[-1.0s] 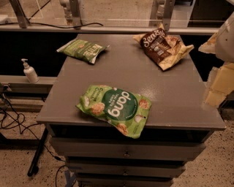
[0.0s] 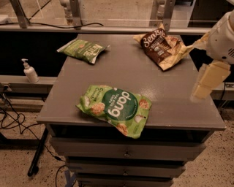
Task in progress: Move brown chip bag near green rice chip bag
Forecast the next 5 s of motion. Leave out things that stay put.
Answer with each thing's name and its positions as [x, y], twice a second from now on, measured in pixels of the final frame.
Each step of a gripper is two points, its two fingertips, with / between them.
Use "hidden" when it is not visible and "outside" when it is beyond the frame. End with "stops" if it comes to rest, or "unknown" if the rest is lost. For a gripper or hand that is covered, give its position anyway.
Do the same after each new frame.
brown chip bag: [163, 47] [163, 47] [163, 47] [163, 47] [163, 47] [163, 47] [161, 46] [159, 45] [157, 44] [153, 46] [151, 49]
robot gripper: [194, 100]/[193, 45] [181, 86]/[187, 38] [173, 73]/[184, 32] [170, 69]/[184, 32] [167, 64]/[184, 32] [165, 60]/[183, 33] [165, 58]/[178, 38] [166, 54]/[173, 42] [167, 49]/[170, 46] stops

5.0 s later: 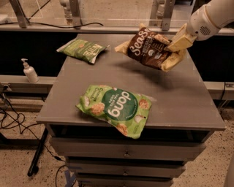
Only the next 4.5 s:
brown chip bag: [151, 49] [153, 56] [152, 68] [150, 78] [146, 85] [141, 91] [141, 93] stops
green dang rice chip bag: [115, 109] [115, 109] [115, 109] [114, 109] [110, 110] [107, 111] stops
robot gripper: [166, 49]/[169, 46] [169, 56]/[172, 51] [169, 67]/[172, 62] [166, 78]/[169, 73] [161, 89]/[164, 83] [155, 99]/[158, 92] [156, 106]/[162, 87] [163, 103]/[171, 72] [178, 87]/[184, 53] [192, 73]/[200, 33]

